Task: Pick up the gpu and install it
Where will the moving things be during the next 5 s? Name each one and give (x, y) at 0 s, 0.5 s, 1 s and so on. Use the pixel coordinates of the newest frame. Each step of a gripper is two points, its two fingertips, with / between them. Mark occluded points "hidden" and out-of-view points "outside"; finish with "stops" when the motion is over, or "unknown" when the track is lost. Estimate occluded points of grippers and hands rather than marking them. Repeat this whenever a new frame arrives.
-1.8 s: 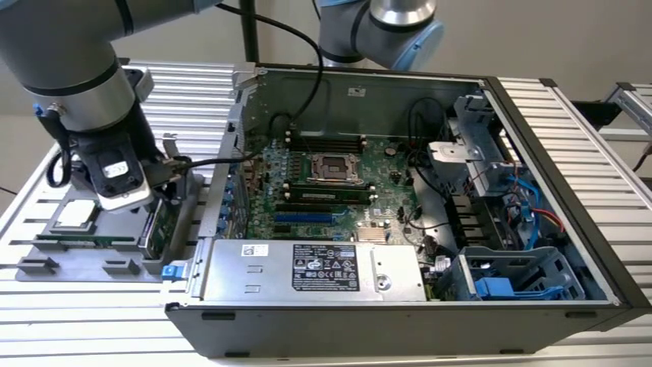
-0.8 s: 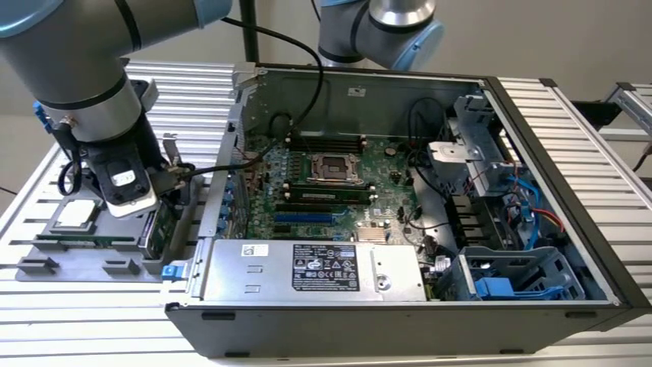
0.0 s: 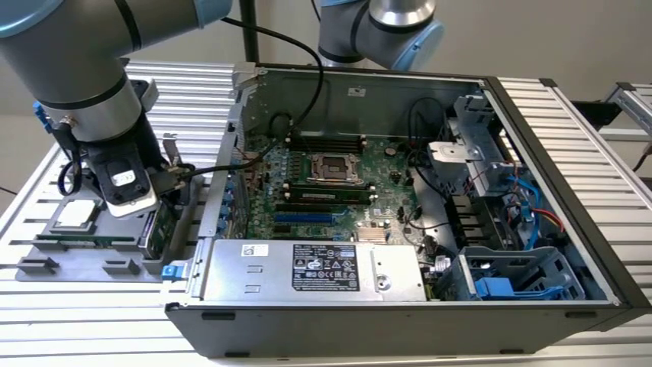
graphics card: (166, 210) (166, 210) (166, 210) (166, 210) (166, 210) (166, 209) (163, 207) (159, 204) (156, 198) stops
gripper: (164, 216)/(164, 216) (164, 216)/(164, 216) (164, 216)/(164, 216) (164, 216)/(164, 216) (164, 216)/(164, 216) (164, 216)/(164, 216) (161, 210)/(161, 210) (157, 202)/(157, 202) (153, 195)/(153, 195) stops

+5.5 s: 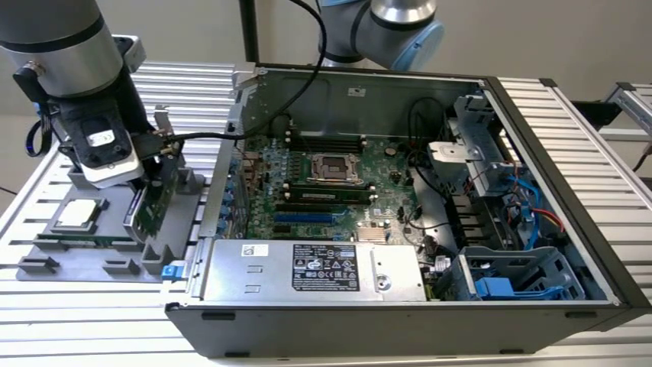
graphics card: (154, 194) (150, 186) (147, 179) (144, 171) (139, 160) (133, 148) (128, 137) (122, 124) (116, 114) (111, 107) (112, 106)
gripper: (153, 194)/(153, 194) (149, 188)/(149, 188) (145, 182)/(145, 182) (141, 174)/(141, 174) (135, 162)/(135, 162) (129, 150)/(129, 150) (122, 136)/(122, 136) (115, 124)/(115, 124) (111, 114)/(111, 114) (107, 107)/(107, 107) (107, 106)/(107, 106)

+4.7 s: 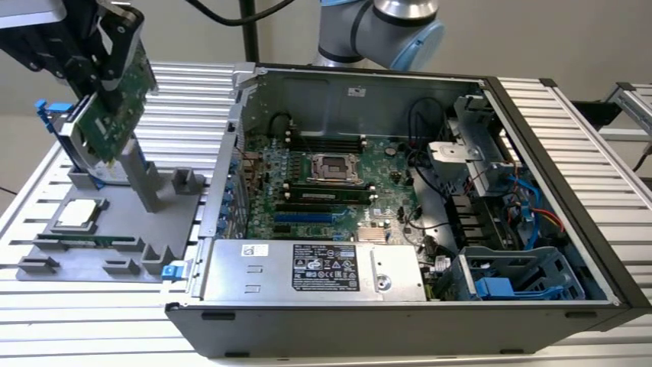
graphics card: (110, 105) (114, 106) (126, 108) (144, 109) (164, 110) (181, 111) (197, 112) (213, 113) (229, 114) (244, 114) (259, 115)
gripper: (107, 107)/(107, 107) (110, 106)/(110, 106) (128, 107)/(128, 107) (147, 107)/(147, 107) (167, 108)/(167, 108) (186, 108)/(186, 108) (203, 109)/(203, 109) (220, 109)/(220, 109) (236, 110)/(236, 110) (252, 110)/(252, 110) (268, 111)/(268, 111)

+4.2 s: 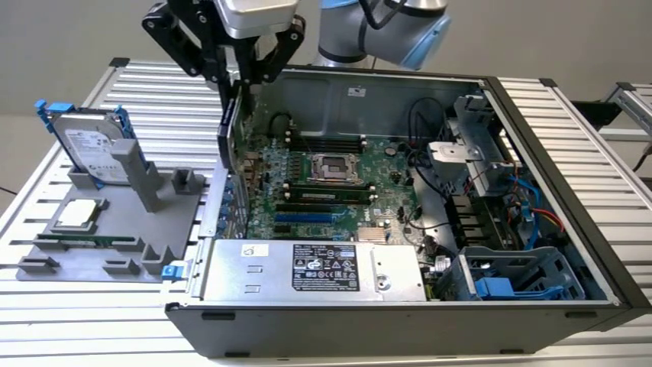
graphics card: (235, 114) (250, 115) (265, 115) (280, 116) (295, 116) (310, 116) (325, 116) (340, 116) (353, 116) (370, 116) (375, 116)
gripper: (242, 110)/(242, 110) (259, 110)/(259, 110) (274, 111)/(274, 111) (290, 111)/(290, 111) (304, 111)/(304, 111) (317, 112)/(317, 112) (329, 112)/(329, 112) (342, 112)/(342, 112) (356, 113)/(356, 113) (372, 113)/(372, 113) (378, 113)/(378, 113)

